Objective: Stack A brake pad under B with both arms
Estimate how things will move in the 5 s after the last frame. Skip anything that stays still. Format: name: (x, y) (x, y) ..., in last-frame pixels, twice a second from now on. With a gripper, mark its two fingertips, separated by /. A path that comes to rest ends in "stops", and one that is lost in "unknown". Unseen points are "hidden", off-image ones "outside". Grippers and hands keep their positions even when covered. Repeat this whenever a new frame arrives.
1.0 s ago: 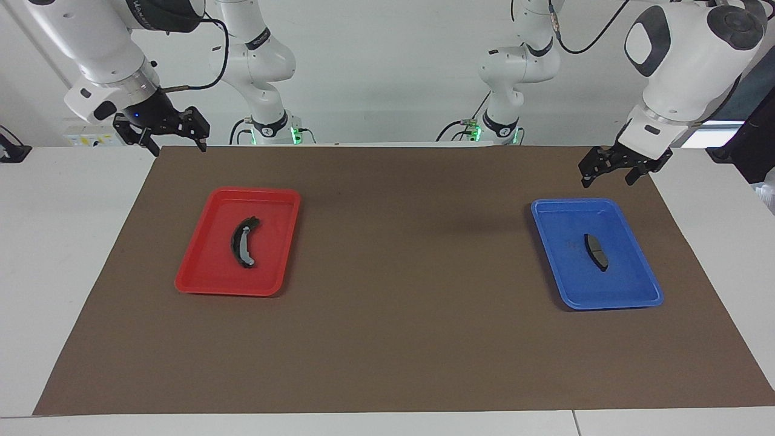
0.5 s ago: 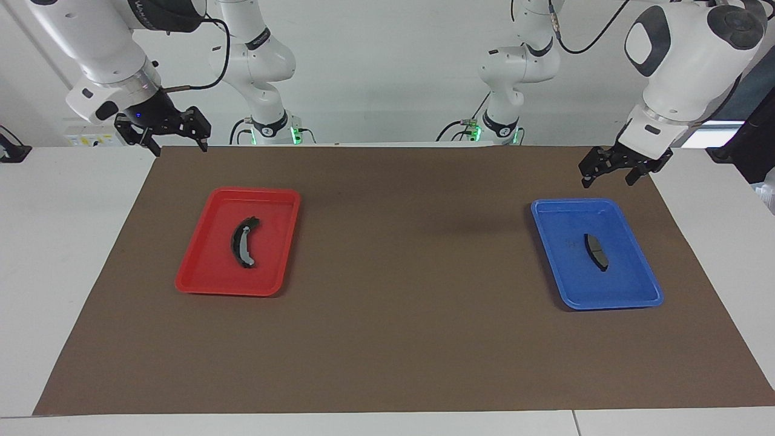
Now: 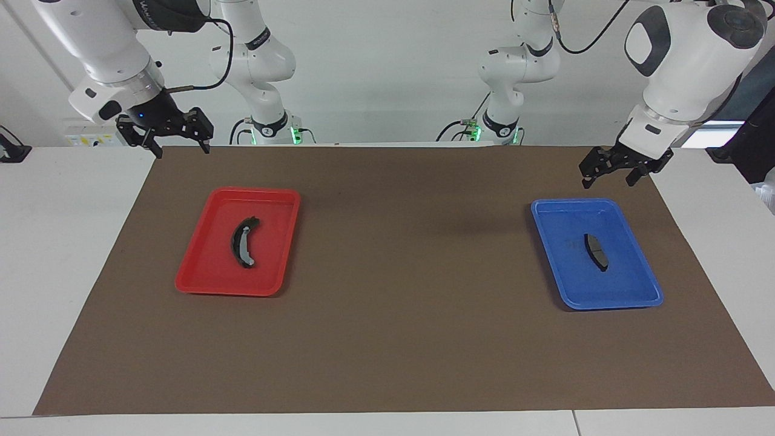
long curved grey brake pad: (245, 242) (245, 242) (245, 242) (245, 242) (245, 242) (245, 242) (245, 242) (237, 241) (229, 222) stops
small dark brake pad: (596, 252) (596, 252) (596, 252) (596, 252) (596, 252) (596, 252) (598, 252) (599, 253) (546, 252) (462, 247) (426, 245)
robot's left gripper: (591, 184)/(632, 181) (593, 193)/(634, 191) (611, 218)/(650, 217) (608, 249)/(643, 249) (591, 252)/(621, 251) (590, 251)/(607, 250) (593, 252)/(608, 250) (595, 252)/(608, 251) (544, 251)/(558, 249) (446, 244)/(459, 243) (414, 244)/(426, 244)
robot's right gripper: (160, 154)/(205, 150) (174, 173)/(218, 168) (198, 224)/(237, 220) (217, 243)/(251, 238) (223, 243)/(254, 239) (225, 244)/(253, 240) (232, 244)/(247, 242) (227, 243)/(243, 241) (216, 220)/(233, 217) stops

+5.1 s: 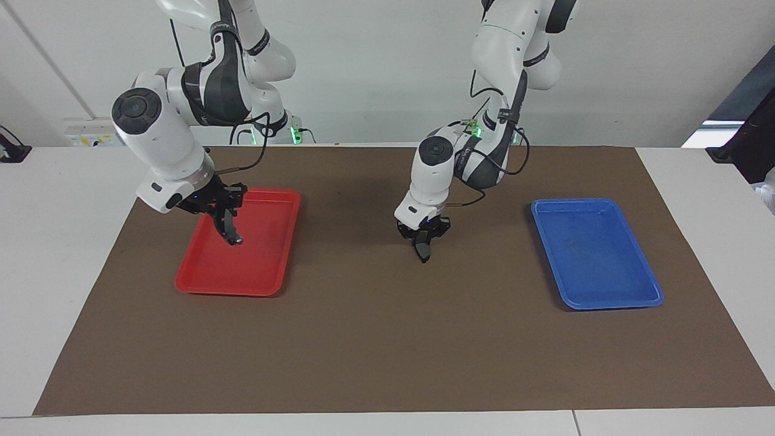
long curved grey brake pad: (226, 220) (231, 226) (317, 228) (391, 234) (421, 241) stops
robot's left gripper: (413, 244)/(426, 244) (408, 243)/(439, 241) (468, 234)/(502, 230) (555, 211)/(591, 208) (600, 188)/(638, 185) (606, 183)/(646, 181) (588, 186)/(628, 184) stops
robot's right gripper: (216, 216)/(233, 214) (220, 221)/(238, 219) (303, 224)/(319, 222) (397, 229)/(411, 227) (409, 243)/(422, 241) (407, 245)/(421, 242) (405, 243)/(428, 238) (358, 233)/(395, 230) (205, 180)/(247, 182) (136, 135)/(179, 135) (135, 146)/(178, 146)

